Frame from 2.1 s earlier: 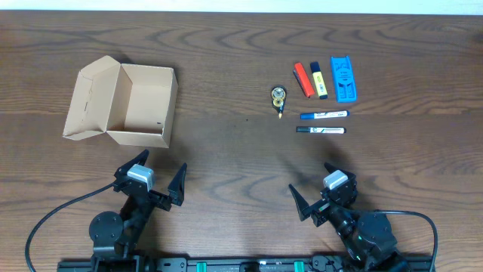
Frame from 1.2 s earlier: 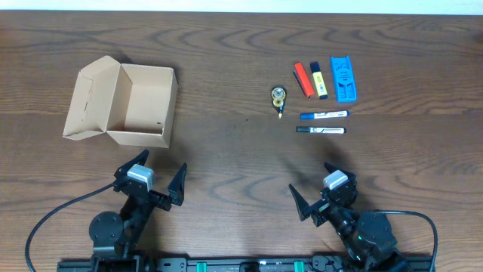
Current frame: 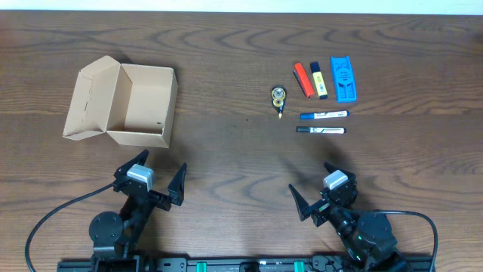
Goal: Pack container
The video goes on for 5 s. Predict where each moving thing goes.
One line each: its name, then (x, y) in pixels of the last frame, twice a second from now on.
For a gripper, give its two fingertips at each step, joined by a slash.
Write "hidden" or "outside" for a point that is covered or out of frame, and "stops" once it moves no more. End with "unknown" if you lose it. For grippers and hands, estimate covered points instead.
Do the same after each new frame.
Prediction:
open cardboard box: (123, 103) (123, 103) (123, 103) (123, 103) (123, 103) (123, 103) (145, 100) (213, 92) (229, 104) (234, 108) (234, 108)
robot's left gripper: (147, 151)/(183, 164) (147, 151)/(183, 164) (136, 145)/(174, 155) (116, 100)/(158, 106) (133, 89)/(169, 95) (157, 104)/(187, 114) (171, 113)/(171, 114) (221, 136)/(221, 136) (224, 146)/(224, 147) (226, 133)/(225, 160) (219, 112)/(230, 148)

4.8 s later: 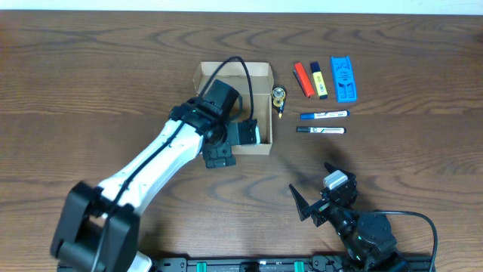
robot's left gripper: (224, 124)/(228, 158) (188, 115)/(212, 149) (152, 121)/(187, 143) stops
robot's right gripper: (291, 186)/(324, 165) (291, 186)/(324, 165) (291, 186)/(324, 165) (291, 185)/(324, 164) (283, 192)/(312, 171) (299, 164)/(333, 154) (324, 116)/(361, 117) (339, 88)/(375, 89) (336, 72)/(369, 72) (330, 81)/(360, 81) (337, 81)/(352, 80)

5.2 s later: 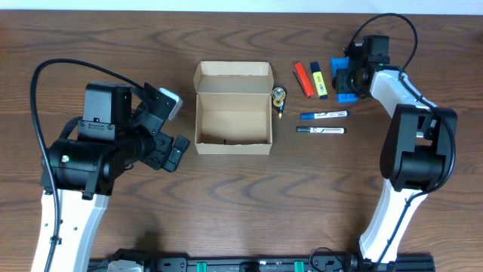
blue whiteboard eraser: (344, 79) (353, 67) (286, 63) (239, 101) (232, 122) (229, 130) stops
robot's right gripper: (338, 82)/(352, 82) (345, 69)/(361, 68) (271, 77)/(285, 67) (240, 113)/(246, 97) (235, 130)/(238, 115) (231, 140)/(233, 122) (229, 141)/(233, 116) (247, 99)/(264, 69) (310, 83)/(342, 67) (304, 81)/(337, 68) (297, 79)/(323, 68)

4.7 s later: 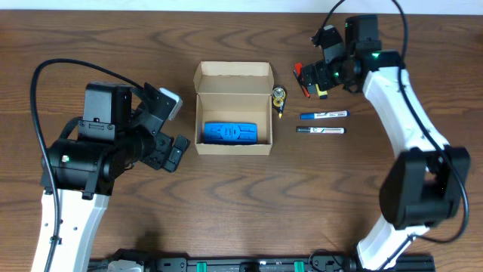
red stapler: (303, 79) (303, 79) (303, 79) (303, 79) (306, 73) (286, 71) (242, 82) (237, 108) (233, 115) (230, 114) (229, 113)
robot's right gripper: (300, 77)/(331, 65) (294, 80)/(318, 70) (292, 81)/(309, 74) (296, 82)/(305, 79) (300, 82)/(305, 81) (285, 53)/(291, 51) (230, 84)/(234, 79) (228, 113)/(228, 107) (226, 118)/(226, 113) (223, 117)/(223, 103) (221, 114)/(224, 97)

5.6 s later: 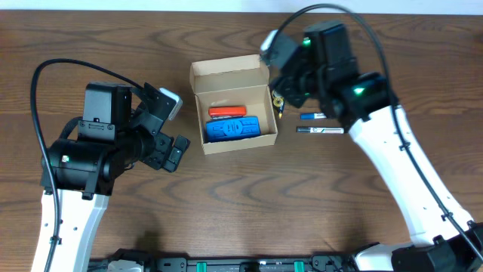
yellow highlighter with dark cap: hidden (318, 80) (318, 80) (318, 80) (315, 82) (315, 84) (281, 63) (264, 101) (261, 111) (262, 115) (262, 118)
robot's right gripper: (271, 80)/(286, 61) (331, 71)/(354, 61) (314, 77)/(333, 70) (309, 78)/(327, 72) (312, 81)/(320, 79) (313, 82)/(318, 82) (275, 64)/(282, 62) (253, 99)/(260, 98) (258, 110)/(265, 109) (255, 107)/(269, 105) (261, 85)/(281, 80)

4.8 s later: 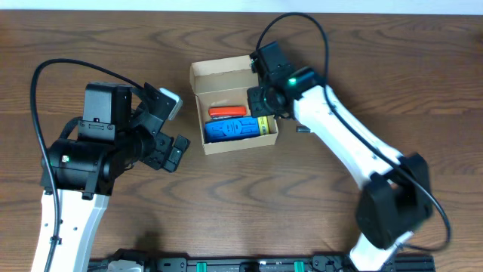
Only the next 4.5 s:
correction tape dispenser: hidden (278, 100) (278, 100) (278, 100) (278, 100) (278, 100) (278, 100) (266, 90) (253, 80) (235, 84)
robot's right gripper: (252, 104)/(268, 102) (295, 73)/(317, 68) (292, 88)/(312, 84) (271, 96)/(292, 91) (267, 97)/(291, 92) (266, 97)/(291, 93) (269, 99)/(288, 96) (273, 100)/(285, 98) (280, 66)/(293, 64) (229, 90)/(238, 80)

